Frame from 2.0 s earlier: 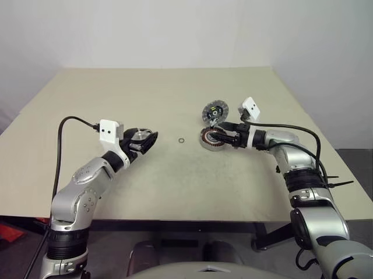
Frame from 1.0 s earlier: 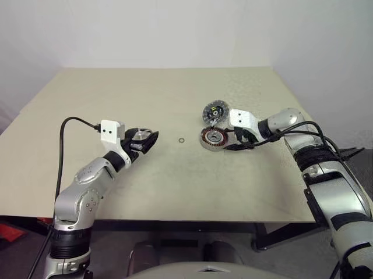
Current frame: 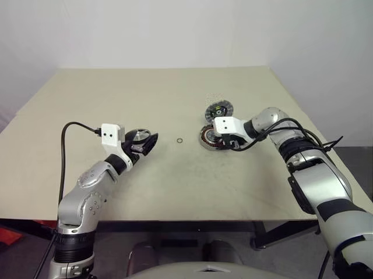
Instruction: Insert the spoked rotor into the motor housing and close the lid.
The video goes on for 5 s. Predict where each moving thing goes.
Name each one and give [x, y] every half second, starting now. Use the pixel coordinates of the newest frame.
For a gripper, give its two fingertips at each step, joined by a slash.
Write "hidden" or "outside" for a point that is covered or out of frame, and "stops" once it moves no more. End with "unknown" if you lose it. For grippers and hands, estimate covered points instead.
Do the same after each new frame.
motor housing with copper coils: [213, 138] [210, 140] [211, 141] [213, 139] [215, 136] [216, 135] [210, 133] [200, 130] [190, 128] [184, 126] [194, 123]
round motor lid with circuit board: [219, 112] [217, 114] [215, 115] [223, 116] [234, 118] [239, 118] [234, 117] [221, 115] [211, 115] [205, 115] [215, 112]
small metal washer: [180, 140] [179, 140] [179, 140] [179, 140] [179, 140] [178, 140] [176, 140] [174, 140] [172, 140] [175, 139] [178, 139]
left gripper: [138, 130]/[158, 134] [140, 133]/[161, 135] [140, 133]/[161, 135] [139, 135]/[160, 137] [139, 136]/[161, 137] [139, 137]/[161, 137] [139, 136]/[160, 137] [139, 137]/[160, 138] [140, 138]/[162, 139] stops
right gripper: [216, 149]/[217, 138] [214, 151]/[214, 139] [217, 152]/[218, 135] [221, 151]/[222, 136] [220, 148]/[221, 138] [218, 145]/[218, 139] [207, 142]/[209, 135] [195, 137]/[197, 131] [184, 135]/[186, 129] [179, 134]/[181, 128] [187, 131]/[189, 124]

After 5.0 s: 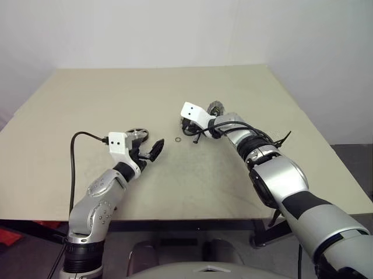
motor housing with copper coils: [194, 123] [202, 121] [209, 121] [210, 126] [206, 128] stops
round motor lid with circuit board: [215, 112] [225, 112] [234, 112] [234, 117] [227, 114] [224, 111] stops
right gripper: [187, 131]/[189, 124] [197, 130]/[199, 123] [208, 130]/[209, 124] [214, 138]/[214, 131] [211, 141]/[210, 133] [201, 139]/[203, 129] [179, 144]/[183, 133] [171, 144]/[178, 136] [173, 141]/[180, 134] [173, 141]/[180, 134] [171, 144]/[178, 135]

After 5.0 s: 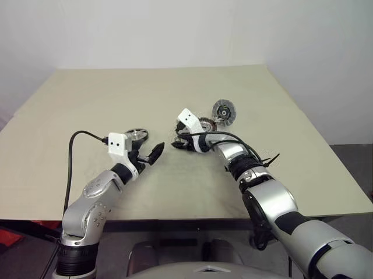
small metal washer: [177, 139] [174, 138] [174, 138] [174, 139] [173, 140] [173, 140] hidden hidden hidden [202, 125] [202, 125]
right gripper: [171, 144]/[178, 135] [173, 144]/[179, 135] [172, 143]/[177, 135] [171, 143]/[176, 135] [170, 142]/[174, 137] [171, 137]/[173, 135] [177, 130]/[178, 127] [188, 127]/[189, 125] [199, 124]/[200, 122] [201, 125]/[202, 123] [202, 126]/[203, 124]

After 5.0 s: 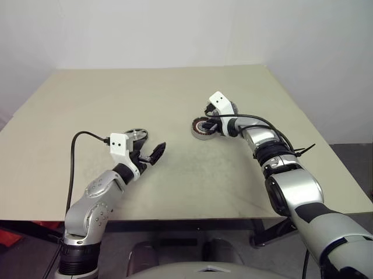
right gripper: [202, 126]/[203, 124] [201, 127]/[202, 125] [199, 128]/[200, 126] [196, 126]/[197, 123] [194, 120]/[195, 118] [195, 127]/[196, 125] [197, 127]/[198, 125] [198, 126]/[199, 124] [198, 125]/[199, 123] stops

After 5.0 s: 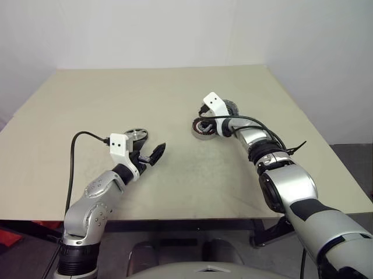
right gripper: [200, 124]/[202, 122] [201, 126]/[202, 124] [201, 127]/[202, 125] [202, 126]/[203, 124] [200, 126]/[201, 123] [200, 118]/[201, 116] [205, 123]/[206, 121] [208, 128]/[209, 125] [211, 135]/[211, 127] [212, 138]/[211, 127] [211, 139]/[210, 128]

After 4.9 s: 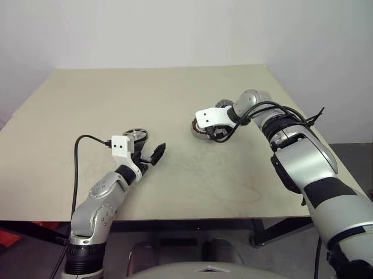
motor housing with copper coils: [204, 128] [204, 128] [204, 128] [205, 127] [206, 127] [205, 128] [200, 135] [191, 143] [186, 146] stops
round motor lid with circuit board: [225, 111] [225, 111] [225, 111] [226, 112] [228, 114] [229, 115] [224, 121] [216, 127] [210, 129] [208, 133] [209, 135]
small metal washer: hidden hidden hidden hidden hidden hidden [198, 135] [192, 141] [186, 144] stops
left gripper: [145, 141]/[166, 143] [144, 142]/[164, 144] [143, 142]/[164, 144] [143, 142]/[164, 144] [143, 142]/[164, 144] [143, 142]/[164, 144] [145, 142]/[165, 144] [144, 143]/[164, 144] [141, 143]/[162, 144] [135, 138]/[153, 136] [129, 133]/[139, 131]
right gripper: [212, 139]/[210, 128] [210, 140]/[209, 129] [210, 141]/[209, 131] [209, 140]/[208, 131] [208, 139]/[208, 131] [208, 138]/[207, 131] [202, 145]/[203, 136] [194, 154]/[196, 142] [189, 160]/[190, 145] [174, 140]/[177, 128] [171, 119]/[178, 112]

